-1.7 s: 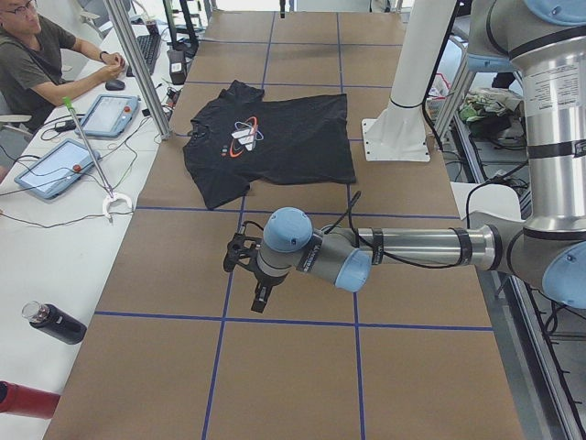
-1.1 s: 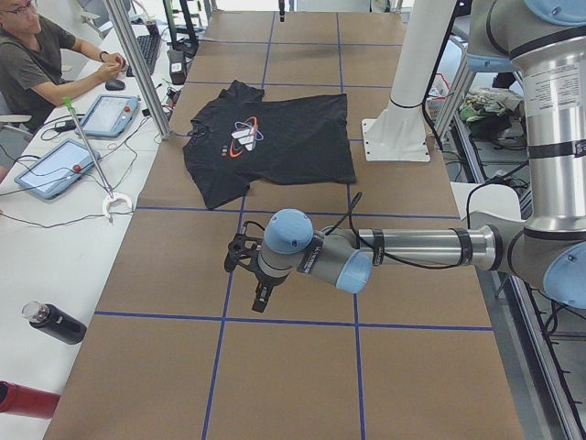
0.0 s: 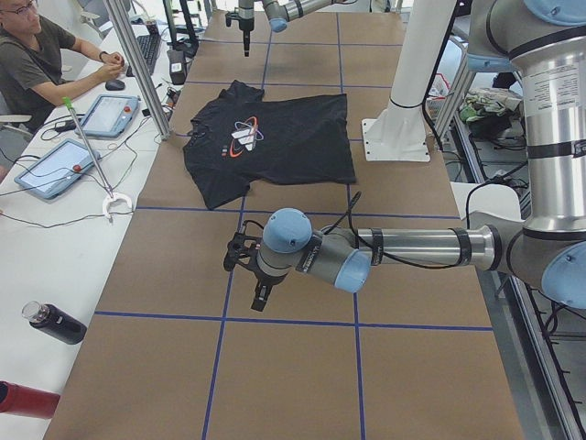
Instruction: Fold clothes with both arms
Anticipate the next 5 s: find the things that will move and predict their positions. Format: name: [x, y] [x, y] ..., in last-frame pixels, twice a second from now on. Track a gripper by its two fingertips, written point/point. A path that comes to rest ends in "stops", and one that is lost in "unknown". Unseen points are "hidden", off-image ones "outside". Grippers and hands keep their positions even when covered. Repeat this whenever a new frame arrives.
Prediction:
robot's right gripper: [248, 55]/[248, 47] [240, 69]/[241, 62] [237, 77]/[236, 72] [235, 80]/[234, 75] [235, 81]/[235, 76] [235, 81]/[235, 79] [234, 80]/[234, 80] [237, 85]/[237, 85] [241, 98]/[241, 98] [237, 107]/[237, 107] [232, 110]/[232, 110]

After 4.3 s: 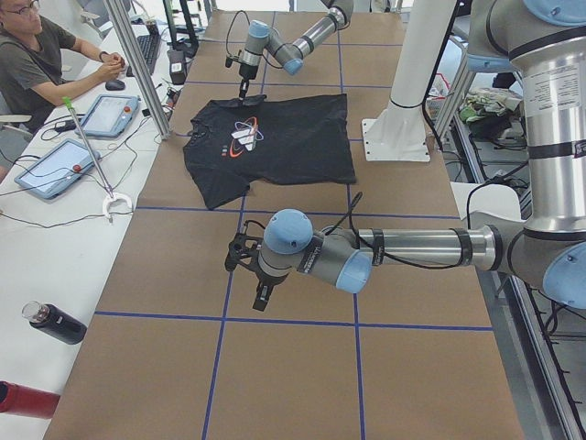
robot's left gripper: [259, 301]/[269, 270] [259, 300]/[270, 269] [255, 293]/[267, 262] [230, 247]/[241, 220] [226, 211]/[235, 187] [215, 210]/[222, 188] [204, 214]/[208, 195] [207, 211]/[209, 196] [208, 209]/[210, 198] stops
robot's right gripper: [240, 104]/[240, 104] [234, 109]/[234, 109] [231, 112]/[231, 112] [239, 110]/[242, 105] [266, 92]/[269, 88] [279, 80]/[282, 76] stops

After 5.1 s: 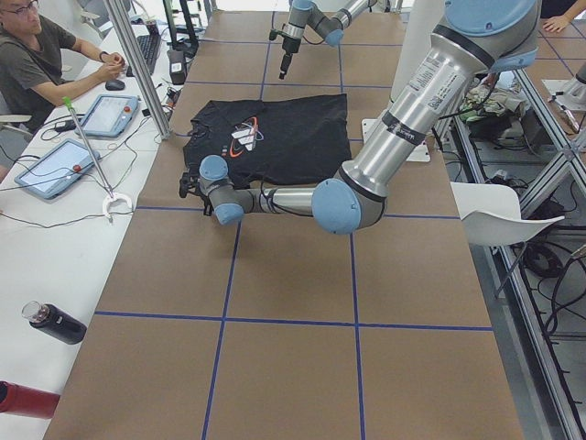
robot's left gripper: [209, 211]/[211, 202] [210, 209]/[211, 203] [211, 201]/[211, 201] [214, 171]/[214, 171] [223, 146]/[223, 145] [230, 137]/[229, 137] [232, 137]/[232, 136] [235, 137]/[234, 127] [247, 135]/[244, 115] stops
robot's right gripper: [281, 78]/[284, 74] [281, 78]/[284, 74] [281, 78]/[284, 74] [281, 79]/[284, 74] [281, 79]/[284, 75] [281, 79]/[284, 75] [281, 80]/[284, 75] [280, 80]/[284, 76] [288, 79]/[296, 77] [320, 86]/[328, 83] [340, 93]/[347, 89]

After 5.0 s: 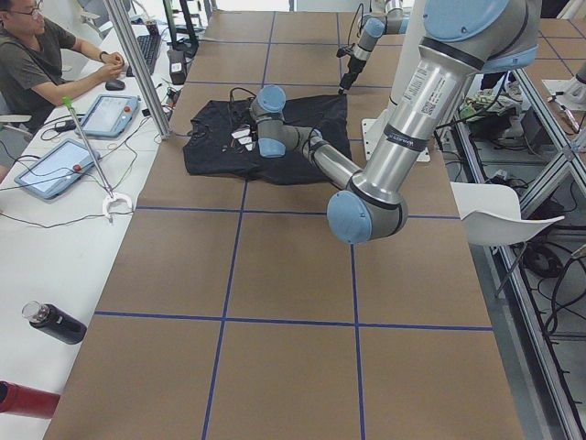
robot's left gripper: [251, 135]/[247, 114] [249, 137]/[246, 116] [249, 139]/[246, 119] [250, 142]/[246, 121] [250, 143]/[246, 122] [254, 141]/[250, 121] [292, 153]/[285, 134] [328, 168]/[319, 151] [353, 179]/[342, 165] [355, 184]/[345, 172] [354, 186]/[346, 176]
robot's right gripper: [340, 93]/[347, 89] [341, 94]/[347, 90] [342, 95]/[346, 92] [343, 95]/[346, 93] [344, 95]/[346, 94] [345, 94]/[345, 93] [349, 89]/[349, 89] stops

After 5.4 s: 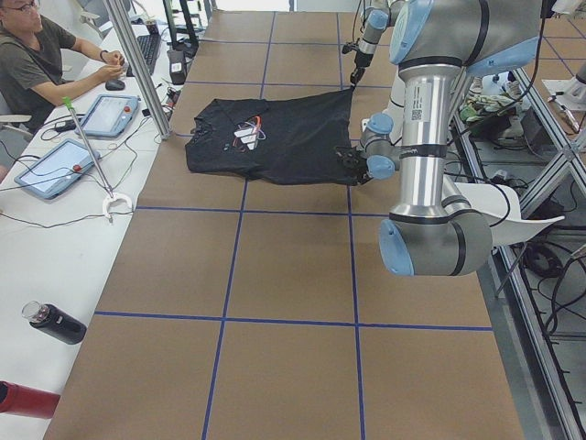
black printed t-shirt: [275, 139] [275, 139] [275, 139] [275, 138] [277, 137] [282, 137] [278, 138] [273, 138] [267, 138] [259, 138] [255, 137]
robot's left gripper: [355, 184]/[346, 175] [358, 184]/[350, 175] [358, 183]/[352, 177] [355, 176]/[355, 176] [362, 165]/[361, 165] [372, 155]/[372, 155] [367, 146]/[366, 145] [345, 136]/[345, 136] [309, 140]/[309, 140] [272, 147]/[272, 147] [253, 148]/[253, 148]
robot's right gripper: [352, 90]/[352, 90] [352, 90]/[352, 90] [352, 90]/[352, 90] [352, 90]/[352, 90] [353, 89]/[353, 89] [362, 86]/[362, 86] [357, 80]/[358, 80] [342, 69]/[343, 69] [325, 67]/[325, 67] [303, 64]/[303, 64] [285, 61]/[285, 61]

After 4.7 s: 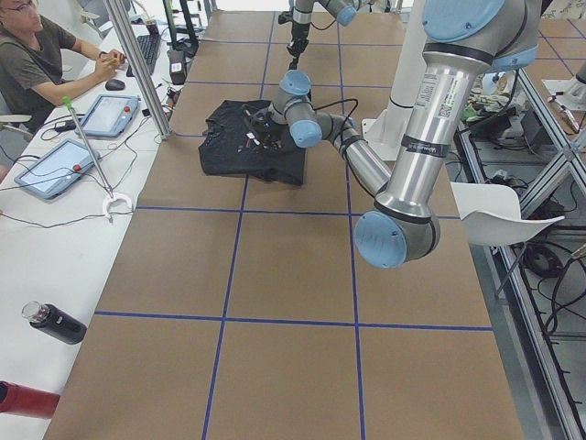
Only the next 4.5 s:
black printed t-shirt: [256, 137] [254, 137] [251, 137] [249, 138] [248, 140] [247, 143] [246, 144] stops
robot's left gripper: [263, 148]/[263, 148] [245, 147]/[245, 147] [229, 151]/[229, 151] [221, 160]/[221, 160] [216, 173]/[216, 173] [213, 182]/[213, 182] [212, 185]/[212, 185] [211, 187]/[211, 186] [206, 190]/[203, 186] [202, 185]/[196, 176]
robot's right gripper: [297, 63]/[297, 63] [276, 62]/[276, 62] [258, 64]/[258, 64] [249, 72]/[249, 72] [240, 79]/[240, 79] [234, 83]/[234, 83] [231, 88]/[232, 88] [230, 91]/[230, 90] [224, 94]/[230, 90] [243, 94]/[250, 90]

